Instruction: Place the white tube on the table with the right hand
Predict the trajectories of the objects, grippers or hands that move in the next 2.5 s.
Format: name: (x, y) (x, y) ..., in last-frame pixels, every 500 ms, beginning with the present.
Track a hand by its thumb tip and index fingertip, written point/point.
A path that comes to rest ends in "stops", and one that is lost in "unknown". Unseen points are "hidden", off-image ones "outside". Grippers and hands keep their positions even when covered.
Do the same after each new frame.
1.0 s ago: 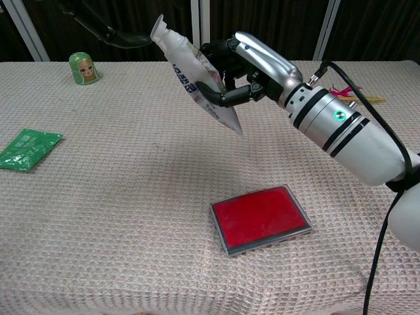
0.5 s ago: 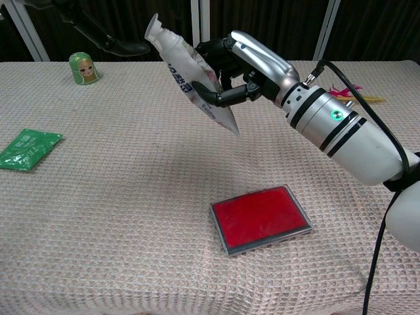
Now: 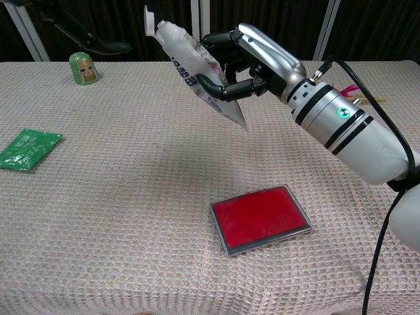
white toothpaste tube: (197, 71) (203, 62) (207, 67) (219, 99) (230, 128) (235, 132)
left robot hand: (130, 47)/(157, 9) (115, 51)/(143, 9) (117, 46)/(141, 6) (77, 26)/(98, 0) (41, 25)/(59, 0) outside
right robot hand: (198, 77)/(199, 49) (204, 66)/(205, 39) (208, 71)/(210, 44) (220, 103)/(217, 84) (252, 116)/(240, 88) (287, 100)/(266, 50)

